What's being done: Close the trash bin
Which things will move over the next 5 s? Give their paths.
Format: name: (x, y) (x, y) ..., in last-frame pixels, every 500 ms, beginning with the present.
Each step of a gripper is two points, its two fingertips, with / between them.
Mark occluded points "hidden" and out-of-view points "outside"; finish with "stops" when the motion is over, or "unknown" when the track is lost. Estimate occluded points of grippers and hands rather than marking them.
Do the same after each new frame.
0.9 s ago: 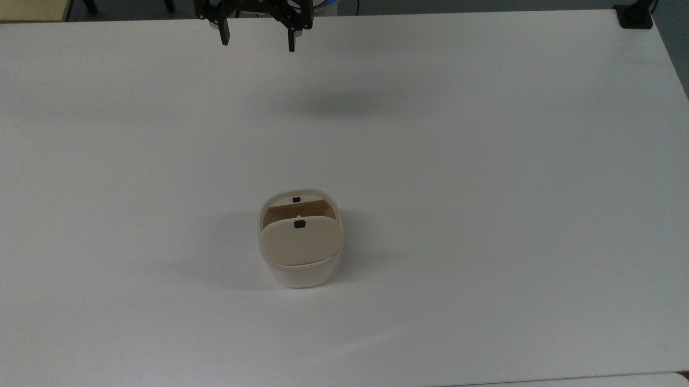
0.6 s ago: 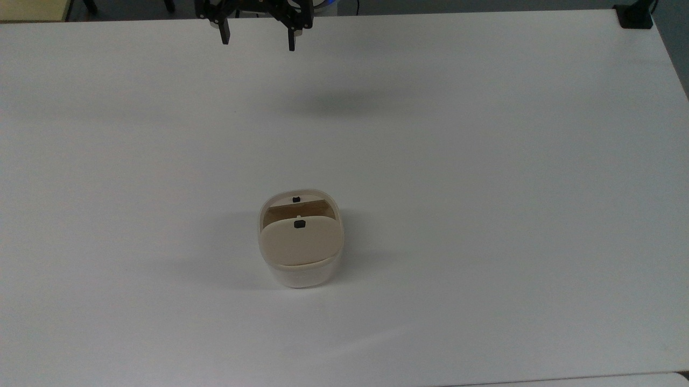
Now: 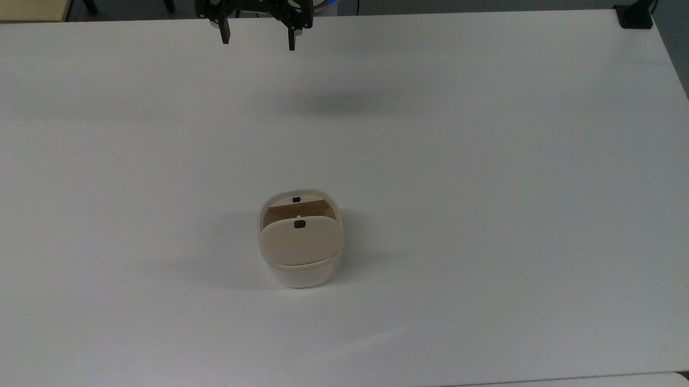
gripper: (231, 40)/(291, 45) (232, 47)/(291, 53) (234, 67)/(288, 81) (241, 126)/(267, 146) (260, 192)/(260, 193) (298, 233)/(298, 233) (305, 236)/(306, 236) (304, 236)/(304, 236) (303, 221)/(303, 221) (297, 209)/(297, 209) (298, 208)/(299, 208)

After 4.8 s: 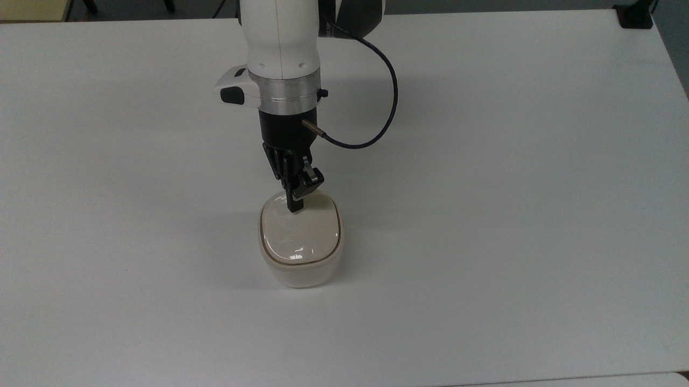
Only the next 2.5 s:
gripper: (297, 208)/(297, 208) (299, 208)/(299, 209) (287, 202)/(287, 202) (272, 100)/(277, 103) (252, 30)/(296, 47) (222, 32)/(283, 39)

